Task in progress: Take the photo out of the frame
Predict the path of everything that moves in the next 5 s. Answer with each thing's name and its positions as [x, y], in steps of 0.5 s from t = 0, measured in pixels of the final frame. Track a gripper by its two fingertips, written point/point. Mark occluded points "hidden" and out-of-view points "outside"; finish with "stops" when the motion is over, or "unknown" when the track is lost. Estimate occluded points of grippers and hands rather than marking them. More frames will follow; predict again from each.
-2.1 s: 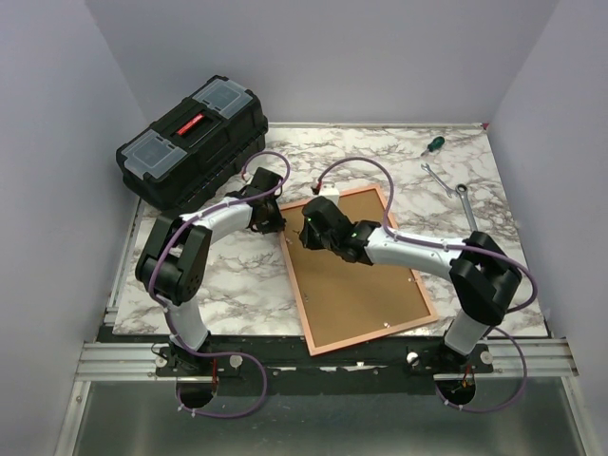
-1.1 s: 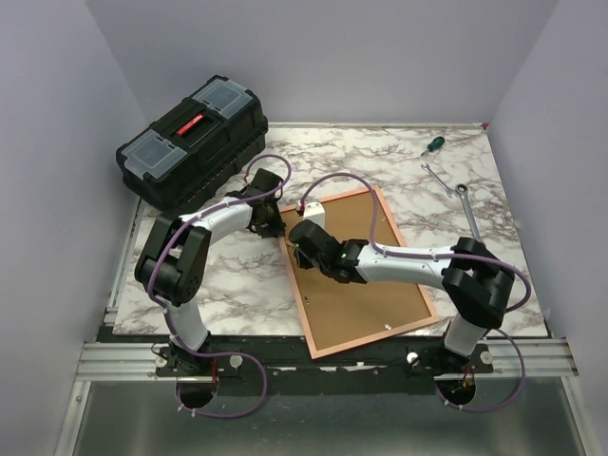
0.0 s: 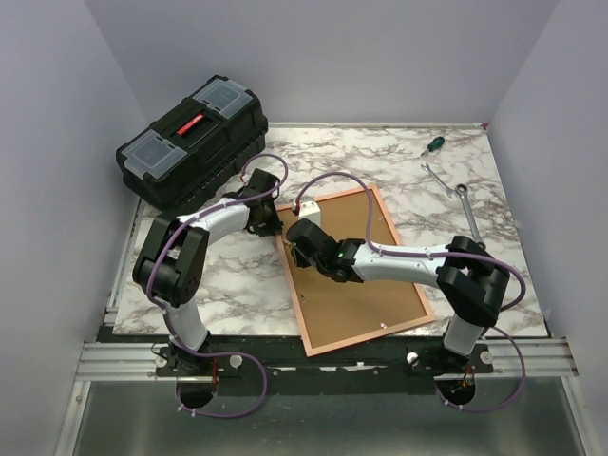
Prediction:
pink wooden picture frame: [349, 265] [349, 265] [349, 265] [347, 264] [347, 264] [347, 267] [346, 267] [357, 258] stops
thin yellow-and-black screwdriver: [297, 251] [296, 253] [295, 255] [293, 249] [295, 222] [330, 230] [368, 253] [378, 260] [374, 273] stops
robot's left gripper: [276, 233]/[280, 232] [276, 233]/[280, 232] [276, 233]/[280, 232] [274, 232]/[278, 231] [274, 233]/[278, 231] [262, 236]/[285, 229] [274, 281]/[293, 280] [295, 265]/[296, 265] [275, 230]/[284, 233] [279, 270]/[302, 270] [294, 301]/[309, 300]
robot's right gripper: [294, 251]/[299, 249] [291, 254]/[296, 252] [292, 252]/[296, 251] [290, 246]/[294, 245] [293, 217]/[297, 217] [325, 226]/[329, 226] [367, 249]/[372, 249] [378, 257]/[382, 257] [373, 269]/[377, 268] stops

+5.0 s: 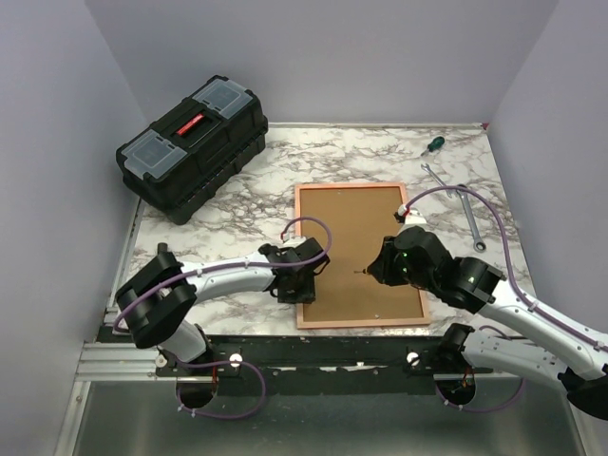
pink wooden picture frame: [357, 254] [350, 242] [344, 236] [339, 230] [339, 230] [343, 228] [355, 251] stops
thin yellow-and-black screwdriver: [372, 272] [369, 275] [367, 276] [366, 278] [366, 277] [363, 279] [350, 283] [326, 283] [312, 274] [302, 263] [296, 260]
robot's left gripper: [295, 300]/[309, 300] [279, 266]/[283, 267] [251, 241]/[268, 243] [254, 280]/[276, 258] [273, 289]/[286, 265] [286, 276]/[288, 273] [281, 252]/[283, 251] [263, 247]/[280, 241] [263, 285]/[280, 280] [277, 297]/[282, 296] [279, 296]/[281, 295]
robot's right gripper: [371, 268]/[376, 267] [367, 271]/[371, 271] [361, 280]/[365, 279] [361, 278]/[365, 278] [362, 276]/[366, 276] [361, 276]/[365, 276] [345, 282]/[350, 281] [322, 284]/[326, 283] [286, 256]/[291, 255] stops

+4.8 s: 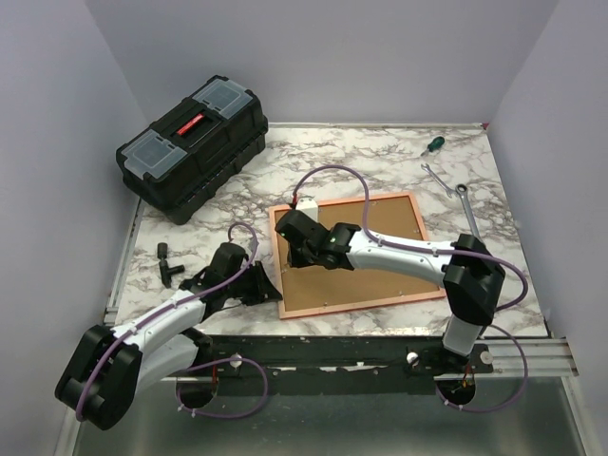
pink wooden picture frame: [352, 253] [354, 252] [355, 251] [355, 250] [356, 248] [356, 246] [356, 226] [356, 222] stops
thin yellow-and-black screwdriver: [296, 258] [296, 262] [295, 267] [300, 272] [324, 271] [347, 270] [353, 271] [355, 269] stops
robot's left gripper: [278, 296]/[281, 296] [281, 294]/[281, 294] [282, 294]/[282, 294] [282, 293]/[282, 293] [270, 292]/[286, 289] [281, 277]/[284, 277] [264, 228]/[278, 228] [271, 268]/[293, 250] [299, 263]/[314, 240] [315, 263]/[317, 260] [312, 271]/[324, 251]
robot's right gripper: [291, 258]/[296, 257] [288, 261]/[293, 260] [289, 268]/[294, 267] [297, 280]/[302, 279] [321, 266]/[326, 265] [344, 267]/[349, 266] [348, 269]/[353, 268] [352, 268]/[357, 267] [359, 264]/[364, 264] [356, 267]/[361, 266] [354, 268]/[359, 267]

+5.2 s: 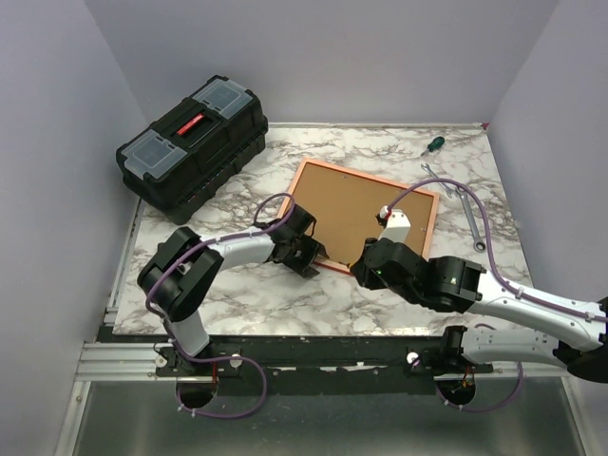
pink wooden picture frame: [356, 221] [356, 226] [357, 254] [351, 258] [349, 258] [349, 258] [349, 256] [345, 251] stops
thin yellow-and-black screwdriver: [356, 267] [357, 267] [348, 277] [326, 265] [304, 231] [299, 237] [298, 237] [293, 224] stops
robot's left gripper: [317, 270]/[325, 257] [314, 264]/[317, 260] [289, 255]/[294, 254] [269, 256]/[289, 253] [274, 282]/[287, 277] [283, 279]/[290, 275] stops
robot's right gripper: [354, 267]/[359, 267] [355, 267]/[360, 267] [342, 279]/[346, 278] [325, 260]/[330, 260] [297, 232]/[302, 231] [293, 239]/[297, 238] [294, 237]/[299, 236] [286, 224]/[291, 224] stops

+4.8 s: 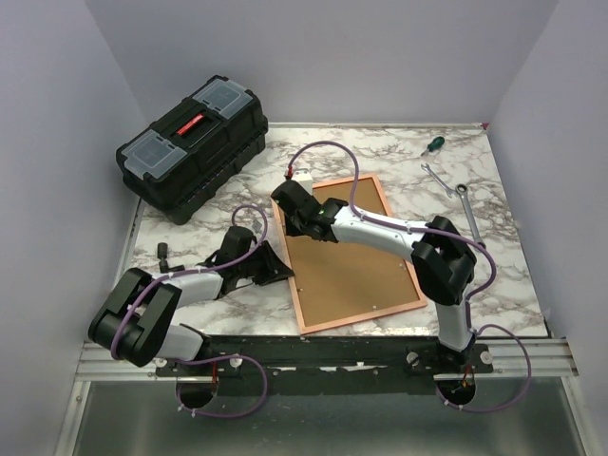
robot's right gripper: [289, 227]/[294, 226] [290, 223]/[294, 223] [289, 217]/[294, 216] [319, 295]/[324, 293] [322, 302]/[327, 301] [311, 296]/[316, 295] [308, 292]/[313, 291] [307, 287]/[312, 286] [315, 270]/[320, 270] [314, 290]/[318, 288] [311, 291]/[316, 290]

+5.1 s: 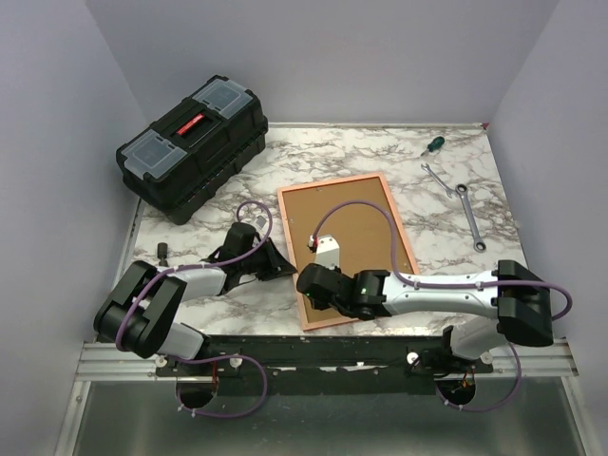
thin yellow-and-black screwdriver: hidden hidden hidden hidden hidden hidden hidden hidden [358, 273] [375, 272] [373, 277]
robot's left gripper: [291, 272]/[294, 271] [291, 272]/[293, 271] [291, 272]/[293, 271] [291, 272]/[294, 271] [291, 272]/[294, 271] [291, 272]/[293, 271] [291, 272]/[293, 271] [290, 272]/[292, 271] [284, 277]/[299, 273] [296, 265]/[297, 265] [268, 235]/[279, 238]
robot's right gripper: [311, 291]/[316, 290] [308, 287]/[312, 285] [305, 273]/[310, 272] [308, 277]/[313, 275] [307, 279]/[311, 278] [306, 278]/[311, 276] [303, 270]/[308, 269] [310, 251]/[315, 250] [349, 264]/[354, 263] [371, 264]/[376, 264] [370, 273]/[375, 273]

